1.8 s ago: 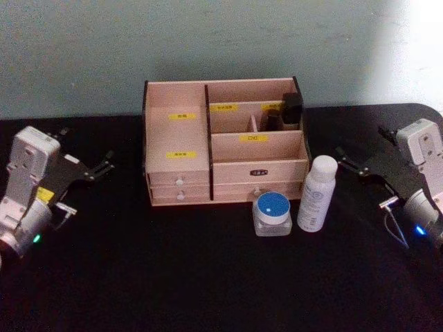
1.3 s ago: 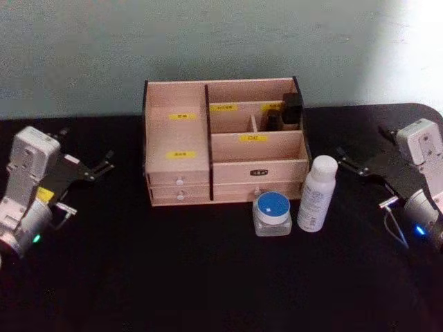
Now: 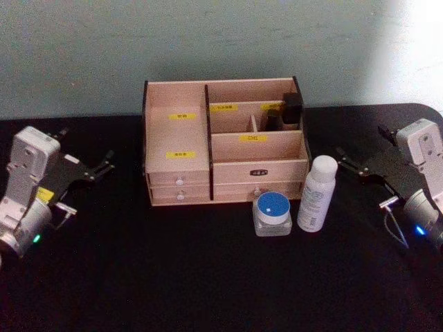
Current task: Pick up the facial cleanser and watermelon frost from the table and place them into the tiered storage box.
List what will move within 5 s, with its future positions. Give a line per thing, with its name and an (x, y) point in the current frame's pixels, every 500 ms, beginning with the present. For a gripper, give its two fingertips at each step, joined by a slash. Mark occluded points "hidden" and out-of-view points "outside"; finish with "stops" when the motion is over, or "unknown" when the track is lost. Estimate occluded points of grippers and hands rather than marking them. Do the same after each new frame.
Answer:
white cleanser bottle: (317, 194) (317, 194) (317, 194) (317, 194) (317, 194) (317, 194) (317, 194) (317, 194) (315, 195) (319, 181) (316, 154)
robot's right gripper: (341, 149)/(381, 126) (342, 157)/(381, 133) (346, 183)/(384, 156) (334, 202)/(368, 174) (316, 200)/(348, 176) (304, 197)/(335, 172) (300, 198)/(331, 174) (302, 196)/(329, 175) (306, 192)/(324, 178) (310, 185)/(328, 171) (313, 148)/(332, 134)

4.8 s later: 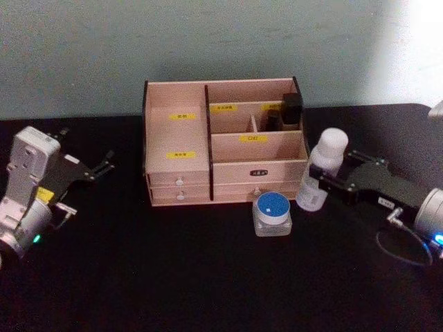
white cleanser bottle: (322, 170) (307, 129) (278, 97) (257, 88) (248, 87) (243, 89) (241, 94) (241, 103) (241, 112) (240, 113) (236, 114)
robot's right gripper: (314, 166)/(333, 152) (300, 126)/(319, 112) (269, 93)/(288, 79) (247, 82)/(265, 69) (237, 80)/(255, 67) (234, 83)/(252, 71) (233, 89)/(250, 76) (231, 99)/(249, 87) (231, 108)/(248, 95) (231, 109)/(248, 97) (226, 113)/(253, 94)

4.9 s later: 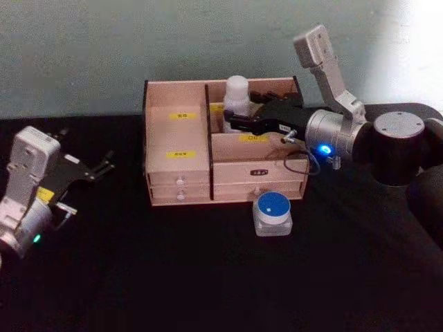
robot's right gripper: (227, 112)/(252, 94) (226, 113)/(254, 93) (234, 112)/(264, 91) (252, 147)/(279, 122) (268, 194)/(292, 165) (272, 222)/(293, 188) (276, 228)/(298, 196) (272, 225)/(294, 195) (266, 220)/(289, 190) (262, 217)/(285, 188) (261, 219)/(283, 191)

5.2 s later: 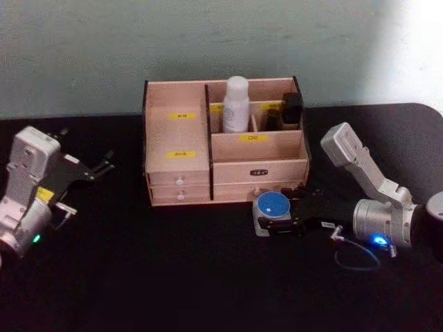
clear jar with blue lid: (272, 215) (272, 215) (272, 214) (273, 215) (269, 199) (262, 171) (240, 149) (212, 132) (194, 124) (188, 128) (183, 132)
robot's right gripper: (261, 219)/(283, 191) (261, 219)/(284, 191) (264, 215)/(280, 194) (264, 215)/(280, 194) (265, 207)/(281, 185) (257, 174)/(274, 151) (233, 146)/(251, 124) (202, 128)/(219, 105) (179, 123)/(196, 102) (174, 128)/(191, 108) (173, 130)/(191, 111)

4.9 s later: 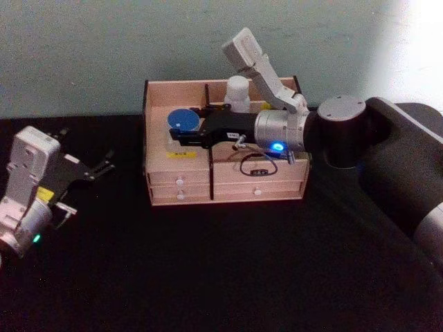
robot's right gripper: (173, 130)/(190, 111) (172, 131)/(192, 110) (171, 134)/(195, 108) (170, 124)/(194, 97) (179, 95)/(206, 68) (236, 69)/(268, 46) (295, 81)/(332, 62) (333, 103)/(374, 89) (337, 136)/(376, 125) (329, 148)/(367, 137) (329, 148)/(367, 137)

